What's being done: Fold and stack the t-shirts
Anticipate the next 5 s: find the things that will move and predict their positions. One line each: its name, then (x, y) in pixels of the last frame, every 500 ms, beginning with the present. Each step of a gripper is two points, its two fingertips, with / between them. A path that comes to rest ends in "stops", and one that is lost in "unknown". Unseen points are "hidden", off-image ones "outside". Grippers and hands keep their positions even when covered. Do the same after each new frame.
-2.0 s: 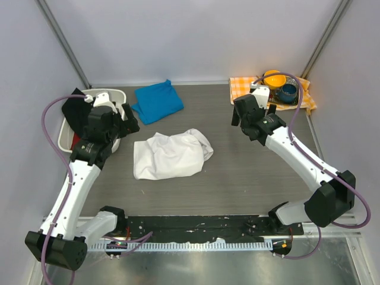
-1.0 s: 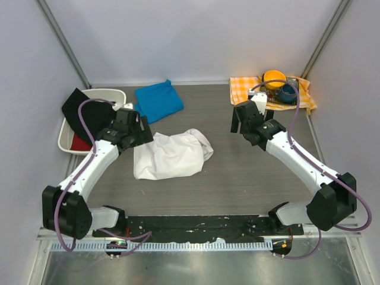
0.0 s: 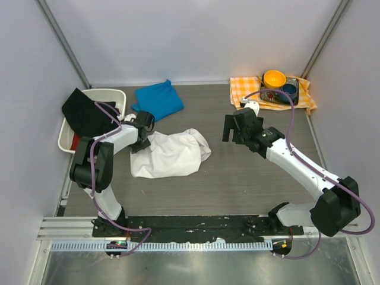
white t-shirt: (169, 155) (168, 156) (168, 156) (169, 143) (172, 126) (179, 140) (187, 154) (190, 158) (190, 158) (191, 157) (197, 150)
robot's left gripper: (137, 151)/(143, 148) (140, 149)/(140, 149) (140, 153)/(140, 153) (137, 150)/(137, 150) (120, 106)/(120, 106) (125, 113)/(125, 113) (131, 135)/(151, 126) (159, 162)/(178, 158) (166, 165)/(185, 161) stops
robot's right gripper: (226, 135)/(247, 136) (215, 138)/(234, 138) (198, 147)/(210, 146) (212, 136)/(212, 136) (228, 102)/(228, 102) (245, 122)/(245, 122) (243, 134)/(267, 134) (225, 127)/(246, 127) (221, 115)/(237, 116) (228, 122)/(228, 122) (226, 89)/(226, 89)

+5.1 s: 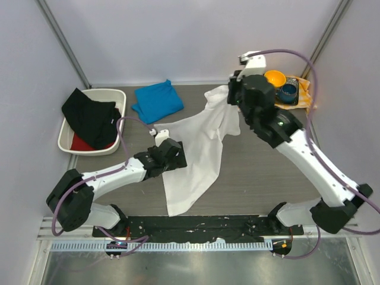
white t-shirt: (198, 148) (208, 160) (203, 167) (205, 166) (202, 167) stops
robot's left gripper: (166, 164)/(185, 160) (161, 160)/(180, 155) (155, 157)/(174, 153) (154, 154)/(173, 148) (153, 153)/(172, 147) (154, 155)/(173, 149) (154, 156)/(173, 151) (156, 156)/(175, 151) (155, 158)/(174, 153) (162, 155)/(180, 151) (176, 148)/(192, 146)
robot's right gripper: (231, 83)/(231, 83) (239, 102)/(239, 102) (254, 153)/(254, 153) (258, 129)/(258, 129) (235, 159)/(255, 158) (232, 149)/(246, 148) (230, 150)/(244, 149) (232, 159)/(242, 158) (235, 159)/(235, 159) (239, 159)/(239, 159) (239, 161)/(239, 161)

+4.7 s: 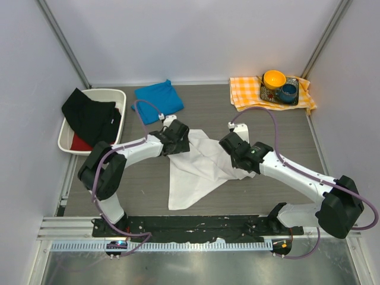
white t-shirt: (202, 167) (202, 167) (202, 167) (202, 167) (202, 168) (201, 166) (199, 138) (208, 143) (209, 164) (200, 169) (193, 151)
robot's left gripper: (169, 151)/(186, 148) (178, 148)/(195, 147) (183, 143)/(196, 143) (175, 152)/(189, 152) (183, 148)/(184, 148) (173, 145)/(173, 145) (128, 104)/(128, 104) (107, 108)/(107, 108) (133, 113)/(133, 113) (139, 134)/(139, 134) (136, 112)/(136, 112)
robot's right gripper: (239, 160)/(239, 160) (239, 161)/(239, 161) (240, 163)/(240, 163) (239, 163)/(239, 163) (240, 162)/(240, 162) (239, 143)/(239, 143) (262, 93)/(262, 93) (323, 78)/(323, 78) (247, 83)/(247, 83) (245, 101)/(245, 101) (229, 80)/(229, 80)

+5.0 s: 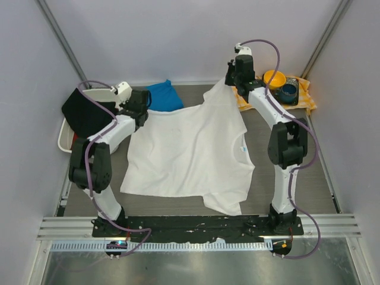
white t-shirt: (192, 150) (189, 141) (189, 141) (189, 141) (191, 140) stops
robot's left gripper: (135, 109)/(135, 109) (125, 107)/(139, 95) (142, 143)/(161, 134) (143, 161)/(160, 153) (146, 162)/(164, 155) (153, 157)/(170, 150) (159, 160)/(177, 154) (143, 170)/(161, 162) (132, 186)/(149, 175) (129, 188)/(141, 178) (133, 180)/(137, 176)
robot's right gripper: (227, 76)/(227, 76) (215, 82)/(233, 82) (226, 117)/(248, 118) (226, 156)/(245, 159) (227, 163)/(246, 167) (245, 162)/(264, 169) (250, 153)/(270, 160) (242, 161)/(262, 165) (237, 159)/(258, 162) (233, 161)/(254, 163) (232, 161)/(252, 162)

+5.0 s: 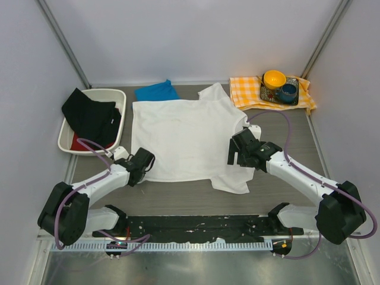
robot's left gripper: (134, 179)/(136, 177) (136, 177)/(136, 177) (139, 176)/(139, 176) (139, 175)/(139, 175) (139, 175)/(139, 175) (139, 175)/(139, 175) (139, 175)/(139, 175) (138, 175)/(138, 175) (138, 175)/(138, 175) (135, 173)/(135, 173) (131, 170)/(131, 170)
robot's right gripper: (232, 161)/(252, 162) (234, 170)/(253, 172) (240, 190)/(256, 194) (240, 192)/(253, 197) (237, 186)/(250, 191) (236, 183)/(249, 188) (236, 182)/(249, 186) (238, 189)/(251, 193) (240, 189)/(244, 190) (244, 190)/(244, 190) (245, 172)/(245, 172)

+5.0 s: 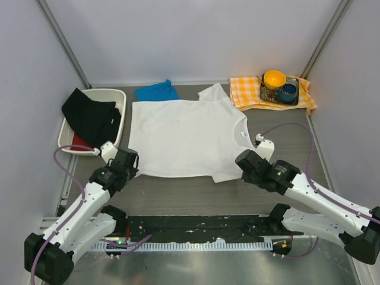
white t-shirt: (192, 137) (192, 132) (192, 129) (191, 127) (191, 126) (191, 125) (191, 125) (191, 125) (194, 132) (197, 141) (199, 145)
robot's left gripper: (131, 170)/(131, 170) (135, 157)/(135, 157) (134, 152)/(134, 152) (131, 146)/(131, 146) (134, 139)/(134, 139) (125, 142)/(139, 129) (130, 147)/(144, 133) (140, 150)/(156, 140) (137, 154)/(153, 144) (138, 167)/(154, 156) (135, 182)/(152, 171)
robot's right gripper: (245, 174)/(245, 174) (240, 149)/(240, 149) (227, 131)/(227, 131) (222, 122)/(222, 122) (223, 119)/(223, 119) (217, 113)/(222, 114) (215, 112)/(235, 114) (220, 138)/(239, 138) (223, 145)/(242, 146) (232, 158)/(251, 159) (238, 171)/(259, 172)

